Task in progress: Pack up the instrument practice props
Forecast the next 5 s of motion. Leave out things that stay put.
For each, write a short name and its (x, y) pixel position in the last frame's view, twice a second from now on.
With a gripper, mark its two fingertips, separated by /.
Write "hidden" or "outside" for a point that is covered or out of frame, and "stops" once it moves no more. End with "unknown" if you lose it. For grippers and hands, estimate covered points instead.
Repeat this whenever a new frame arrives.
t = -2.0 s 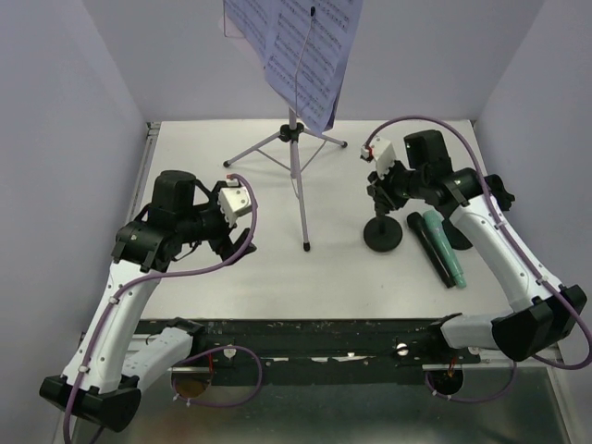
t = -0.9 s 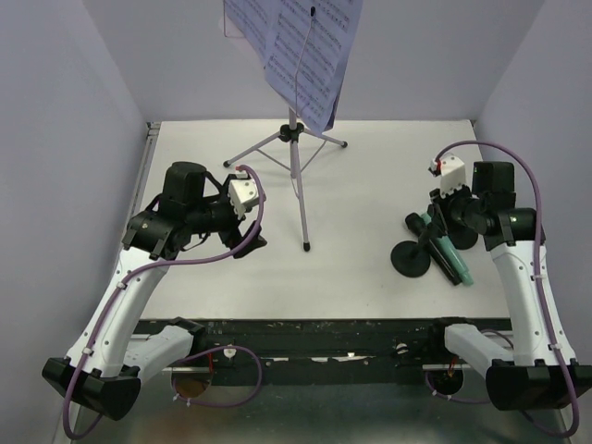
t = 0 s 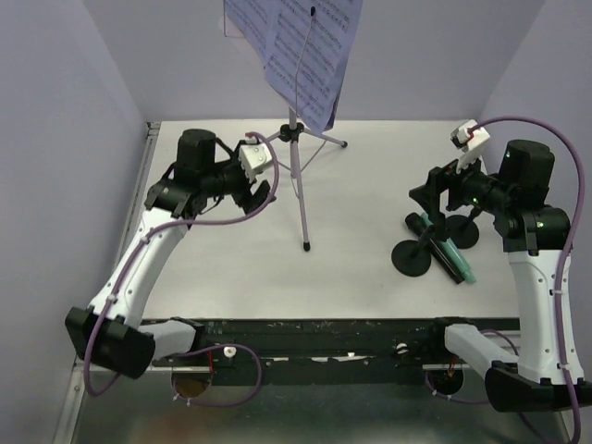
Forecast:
perforated tripod music stand: (291, 111) (291, 111) (291, 111) (295, 116) (295, 129) (292, 130) (289, 123) stops
lavender sheet of music: (313, 54) (313, 54) (313, 54) (322, 61) (347, 80) (358, 81) (357, 74) stops
lavender sheet of music: (252, 23) (252, 23) (252, 23) (249, 29) (226, 54) (216, 61) stops
robot's left gripper: (264, 172)/(276, 198) (259, 145)/(270, 167) (261, 132)/(272, 151) (271, 145)/(273, 150) (267, 192)/(269, 195) (267, 214)/(269, 217) (264, 205)/(272, 218) (256, 209)/(272, 237) (265, 188)/(277, 225) (296, 150)/(302, 196) (338, 132)/(343, 181)
robot's right gripper: (410, 191)/(435, 175) (346, 187)/(360, 169) (305, 189)/(322, 177) (299, 191)/(317, 179) (299, 207)/(315, 193) (300, 219)/(311, 201) (292, 208)/(302, 188) (316, 217)/(328, 189) (359, 238)/(377, 207) (415, 210)/(448, 179) (425, 132)/(462, 97)

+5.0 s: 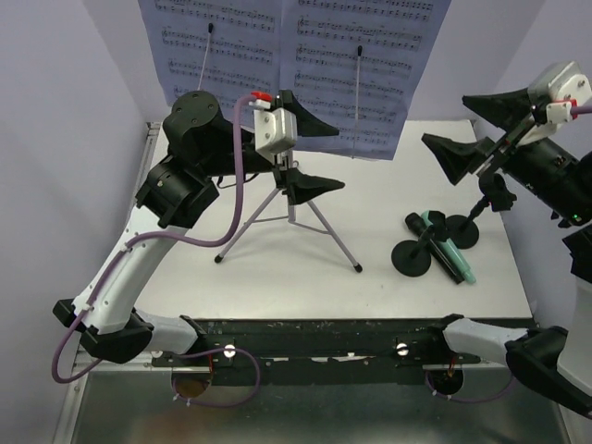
robot's left gripper: (338, 132)/(344, 180) (345, 106)/(359, 150) (361, 99)/(373, 141) (366, 96)/(376, 139) (368, 96)/(377, 138) stops
robot's right gripper: (424, 131)/(461, 96) (395, 98)/(424, 67) (395, 85)/(423, 55) (407, 77)/(445, 43) (400, 76)/(430, 43) (403, 79)/(432, 45) (418, 51)/(464, 13) (393, 50)/(428, 12) (399, 59)/(430, 20) (395, 60)/(431, 10) (401, 53)/outside

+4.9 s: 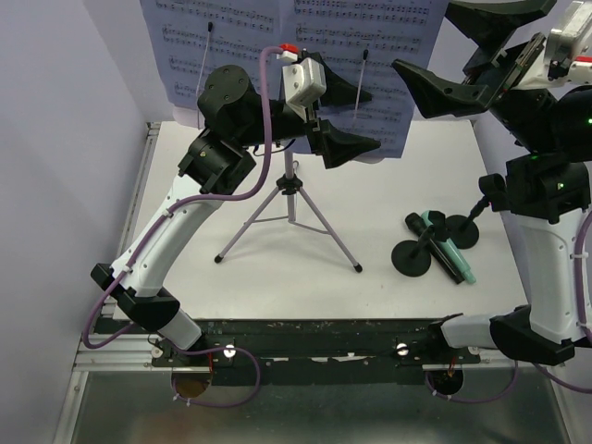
lavender sheet of music: (357, 73) (357, 74) (357, 75) (367, 62) (448, 23) (476, 51) (436, 109) (395, 167) (384, 162) (389, 169) (396, 173)
robot's left gripper: (371, 97)/(380, 140) (371, 97)/(380, 140) (371, 97)/(380, 139) (373, 102)/(379, 136) (367, 101)/(375, 144) (359, 105)/(368, 153) (347, 112)/(358, 161) (341, 116)/(352, 165) (337, 119)/(348, 168) (320, 127)/(331, 176) (316, 127)/(326, 175)
robot's right gripper: (397, 57)/outside (400, 60)/(435, 4) (394, 56)/(418, 19) (411, 19)/(411, 19) outside outside (450, 66)/(450, 66) (385, 136)/(385, 136) (390, 126)/(390, 126) (397, 140)/(397, 140) (406, 144)/(406, 144)

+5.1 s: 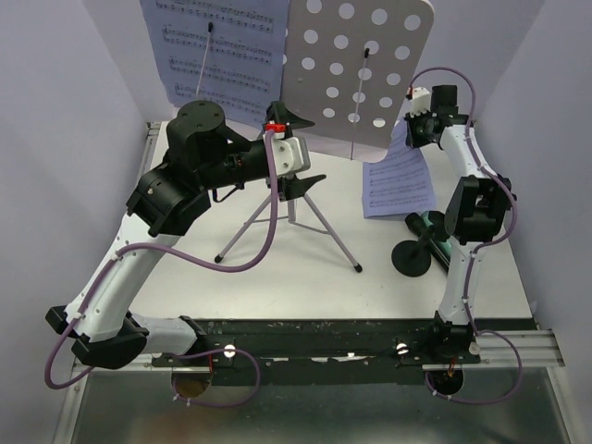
lavender sheet of music: (398, 174) (396, 178) (379, 180) stops
lavender sheet of music: (217, 58) (217, 58) (217, 58) (217, 58) (217, 58) (218, 59) (220, 62) (228, 68) (227, 68) (212, 63) (208, 65)
robot's left gripper: (316, 127)/(326, 175) (315, 129)/(326, 177) (309, 131)/(320, 180) (254, 143)/(272, 195) (198, 71)/(239, 112) (196, 67)/(230, 96) (214, 88)/(237, 107) (224, 101)/(229, 106) (227, 104)/(227, 104) stops
robot's right gripper: (406, 143)/(406, 143) (412, 150)/(418, 148) (415, 149)/(428, 144) (435, 101)/(459, 99) outside (352, 21)/outside (289, 13)/outside (254, 18)/outside outside (245, 31)/outside (242, 65)/(267, 5)

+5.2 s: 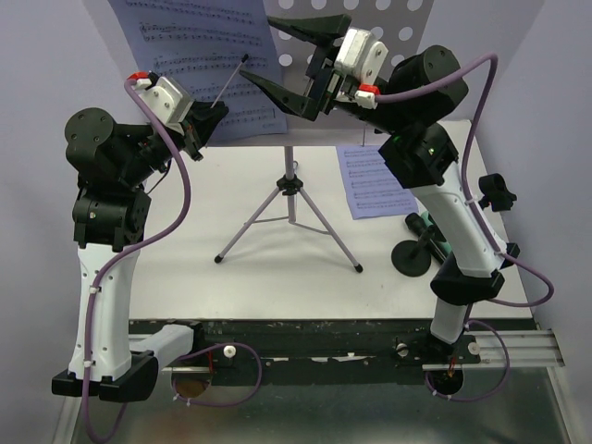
lavender sheet of music: (207, 67) (213, 72) (238, 47) (343, 19) (440, 21) (493, 39) (453, 82) (413, 125) (378, 165) (378, 180) (374, 182)
robot's left gripper: (227, 106)/(227, 106) (227, 106)/(227, 106) (212, 93)/(239, 119) (176, 70)/(217, 103) (199, 97)/(232, 128) (197, 108)/(230, 142) (186, 110)/(221, 145) (173, 110)/(211, 144) (174, 110)/(211, 144) (170, 113)/(207, 146) (166, 115)/(202, 147)
robot's right gripper: (240, 70)/(260, 17) (235, 60)/(245, 36) outside outside outside outside (434, 81)/(434, 81) (403, 117)/(403, 117) (388, 133)/(388, 133) (383, 151)/(383, 151) (380, 149)/(380, 149)

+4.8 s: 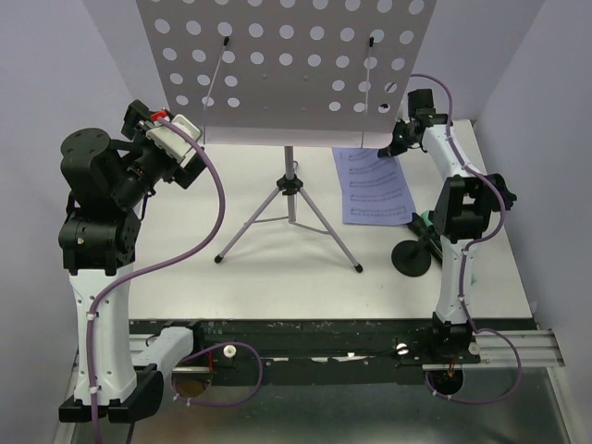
robot's left gripper: (165, 114)/(202, 146) (167, 115)/(203, 147) (169, 117)/(205, 149) (166, 117)/(203, 147) (166, 119)/(203, 149) (175, 128)/(211, 158) (188, 133)/(221, 170) (226, 165)/(241, 204) (245, 221)/(257, 252) (244, 201)/(262, 225) (240, 196)/(256, 221)
robot's right gripper: (380, 155)/(380, 155) (382, 150)/(382, 150) (381, 156)/(381, 156) (382, 150)/(382, 150) (384, 152)/(389, 149) (388, 159)/(404, 149) (390, 140)/(416, 125) (400, 137)/(429, 127) (372, 214)/(387, 193) (328, 228)/(334, 201) (320, 242)/(322, 219)

